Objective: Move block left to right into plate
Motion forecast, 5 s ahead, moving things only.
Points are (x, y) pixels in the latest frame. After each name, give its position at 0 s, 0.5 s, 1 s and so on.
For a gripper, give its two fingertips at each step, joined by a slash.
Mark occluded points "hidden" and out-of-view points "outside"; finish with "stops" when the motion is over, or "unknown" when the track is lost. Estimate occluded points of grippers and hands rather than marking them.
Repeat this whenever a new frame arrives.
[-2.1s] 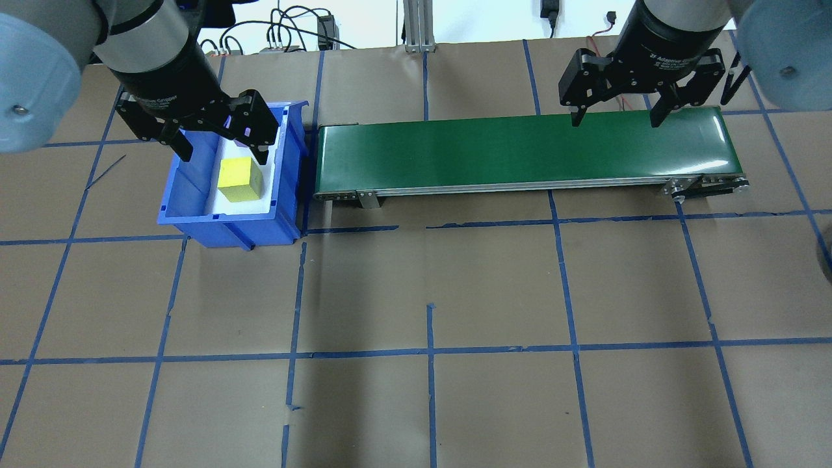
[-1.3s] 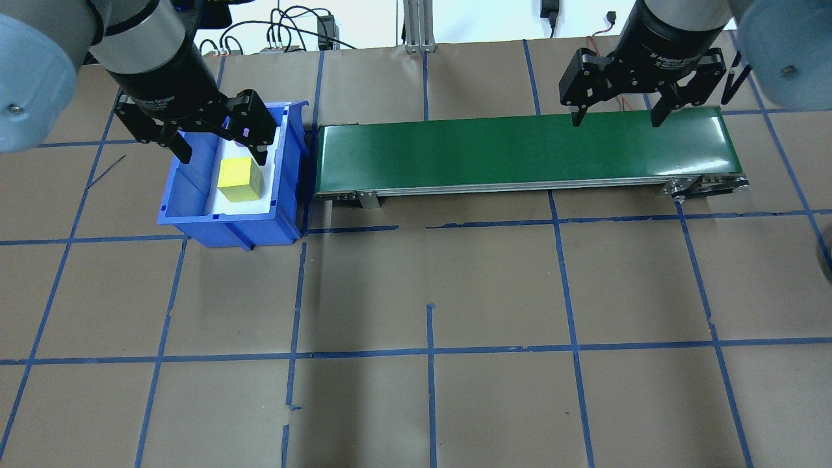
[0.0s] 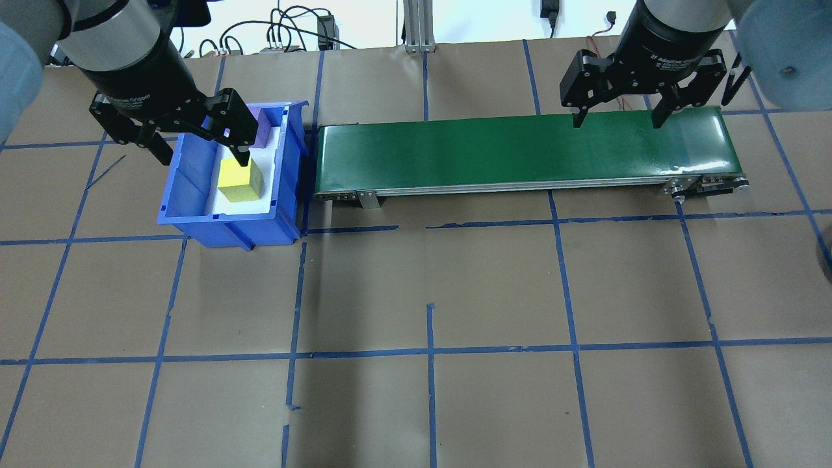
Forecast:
purple block: (248, 126) (248, 126) (248, 126) (248, 126) (248, 126) (248, 126) (248, 126) (248, 126) (242, 115) (247, 100) (276, 95)
left gripper: (166, 162)/(243, 165) (166, 164)/(243, 165) (153, 154)/(227, 151) (168, 124)/(235, 122) (188, 102)/(246, 100) (199, 105)/(248, 104) (218, 118)/(263, 115) (222, 122)/(266, 120) (220, 111)/(262, 115) (223, 91)/(268, 100) (252, 86)/(298, 97)

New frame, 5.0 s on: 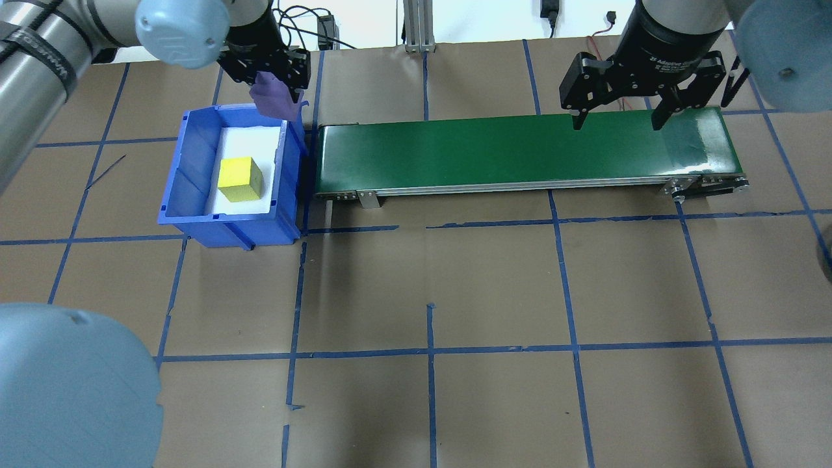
purple block: (276, 95) (353, 140) (361, 146) (381, 145) (398, 144) (415, 143) (432, 142) (446, 141) (458, 140) (483, 140) (499, 139)
yellow block: (239, 179) (239, 179) (239, 179) (239, 179) (239, 179) (239, 179) (239, 179) (239, 179) (239, 179) (236, 176) (222, 147)
left gripper: (252, 86)/(298, 97) (332, 133)/(372, 138) (337, 137)/(380, 140) (299, 123)/(353, 123) (214, 136)/(270, 128) (212, 155)/(264, 149) (214, 163)/(263, 160) (214, 169)/(259, 168) (212, 174)/(256, 175) (213, 172)/(257, 180) (198, 140)/(242, 152)
right gripper: (577, 129)/(657, 129) (577, 129)/(657, 129) (577, 129)/(657, 129) (577, 128)/(657, 128) (577, 126)/(657, 124) (578, 121)/(658, 121) (577, 124)/(655, 124) (581, 121)/(660, 121) (588, 116)/(669, 116) (604, 114)/(680, 115) (614, 110)/(682, 113)

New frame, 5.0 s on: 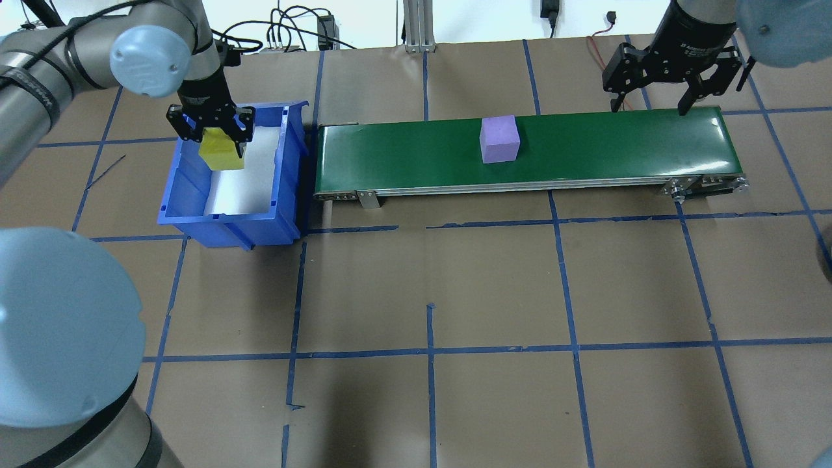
purple block: (499, 139) (516, 138) (532, 138) (544, 137) (561, 136) (584, 135) (608, 134) (679, 137) (790, 140) hidden hidden
yellow block: (222, 147) (243, 114) (310, 115) (344, 130) (358, 147) (379, 148) (395, 147) (412, 147) (431, 145) (449, 144) (467, 144)
left gripper: (198, 140)/(242, 152) (220, 105)/(265, 119) (288, 105)/(329, 121) (322, 124)/(362, 137) (331, 140)/(375, 151) (309, 119)/(367, 127) (259, 128)/(325, 130) (215, 166)/(287, 168) (198, 168)/(272, 173) (196, 161)/(271, 166) (197, 155)/(271, 161)
right gripper: (614, 110)/(682, 113) (599, 106)/(658, 109) (589, 110)/(647, 112) (586, 110)/(644, 112) (579, 118)/(632, 119) (569, 123)/(617, 126) (589, 129)/(635, 129) (661, 137)/(706, 128) (772, 140)/(822, 127) outside outside

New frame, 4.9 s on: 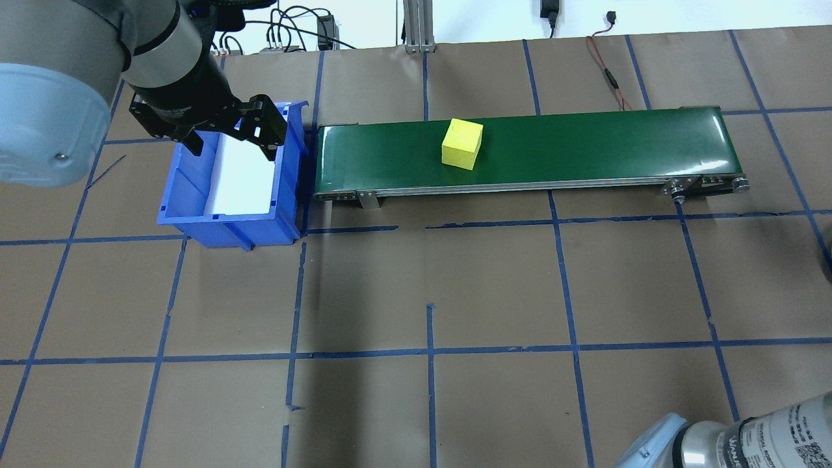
yellow block: (462, 144) (480, 143) (498, 142) (515, 141) (533, 140) (543, 139) (564, 138) (624, 137) (761, 145) hidden hidden
left gripper: (198, 153)/(272, 159) (196, 160)/(271, 166) (202, 176)/(276, 180) (207, 187)/(281, 189) (209, 190)/(282, 191) (208, 190)/(281, 192) (208, 191)/(282, 192) (206, 189)/(280, 191) (205, 187)/(278, 189) (204, 183)/(277, 184) (203, 178)/(277, 179)
right gripper: outside outside (742, 97)/(799, 107) (690, 87)/(744, 101) (589, 75)/(638, 99) (560, 78)/(606, 105) (546, 114)/(592, 136) (604, 126)/(649, 132) (739, 138)/(791, 132) outside outside

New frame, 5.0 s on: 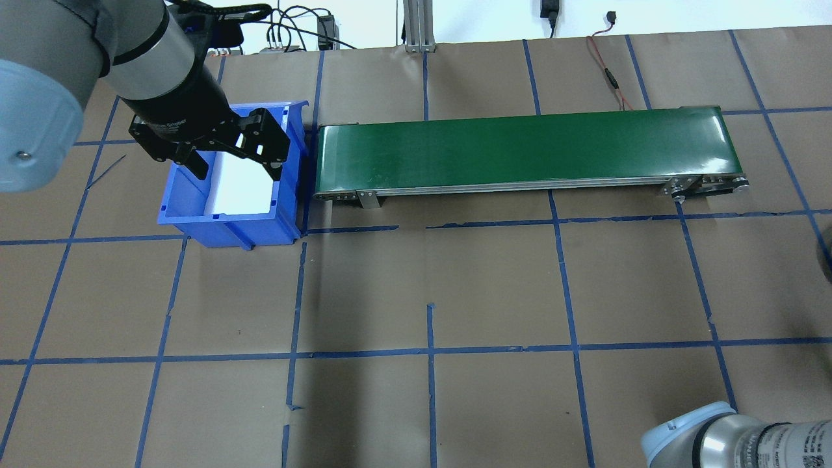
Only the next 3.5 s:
right gripper: outside outside outside outside (671, 131)/(763, 135) (619, 122)/(709, 126) (548, 114)/(632, 118) (551, 120)/(632, 122)

